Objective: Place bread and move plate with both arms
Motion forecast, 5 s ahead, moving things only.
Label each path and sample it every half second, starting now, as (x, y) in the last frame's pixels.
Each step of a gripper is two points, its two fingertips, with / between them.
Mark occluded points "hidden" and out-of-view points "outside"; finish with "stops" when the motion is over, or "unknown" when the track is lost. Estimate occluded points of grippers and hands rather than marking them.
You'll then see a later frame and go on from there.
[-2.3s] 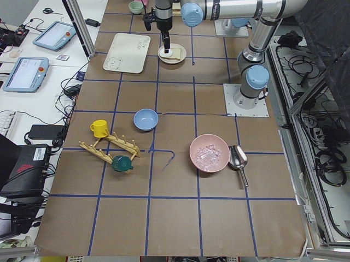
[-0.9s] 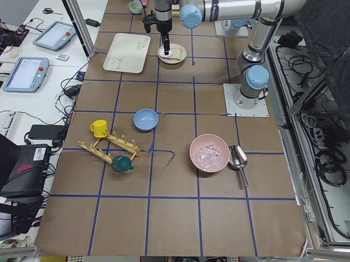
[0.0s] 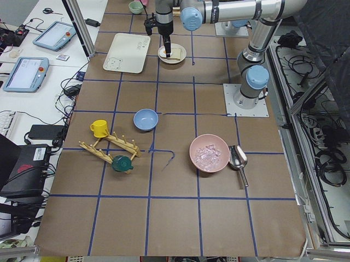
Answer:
bread slice with brown crust: hidden hidden hidden hidden hidden hidden hidden hidden hidden (173, 29) (173, 38)
robot's right gripper: outside outside (168, 8)/(169, 0) (174, 10)/(175, 5) (173, 11)/(173, 7) (174, 11)/(174, 9) (174, 9)/(174, 9) (171, 3)/(171, 3) (166, 10)/(166, 10) (168, 28)/(169, 28) (169, 38)/(170, 38)

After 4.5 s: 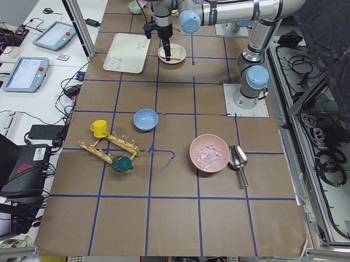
bread slice with brown crust: (173, 29) (173, 38) (173, 45) (173, 47) (173, 50) (173, 51) (173, 51) (173, 51) (173, 51) hidden hidden
robot's left gripper: (169, 62)/(166, 52) (169, 62)/(166, 52) (168, 62)/(166, 52) (168, 62)/(166, 52) (168, 62)/(166, 52) (167, 63)/(165, 53) (164, 62)/(163, 52) (164, 61)/(165, 51) (166, 65)/(168, 55) (168, 67)/(170, 58) (168, 68)/(170, 60)
robot's right gripper: (168, 29)/(169, 28) (169, 38)/(170, 38) (170, 43)/(170, 43) (170, 46)/(170, 45) (166, 47)/(167, 41) (159, 20)/(159, 13) outside outside outside stops

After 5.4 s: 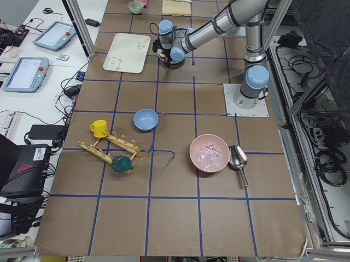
cream round plate: (172, 54) (171, 52) (164, 51) (151, 50) (138, 48) (130, 49) (126, 51) stops
robot's left gripper: (168, 68)/(170, 61) (169, 64)/(169, 63) (165, 54)/(165, 54) (155, 50)/(155, 49) (138, 54)/(138, 53) (127, 60)/(127, 59) (125, 62)/(125, 60) (124, 63)/(123, 52) (129, 61)/(128, 49) (144, 49)/(142, 37) (158, 48)/(156, 37)

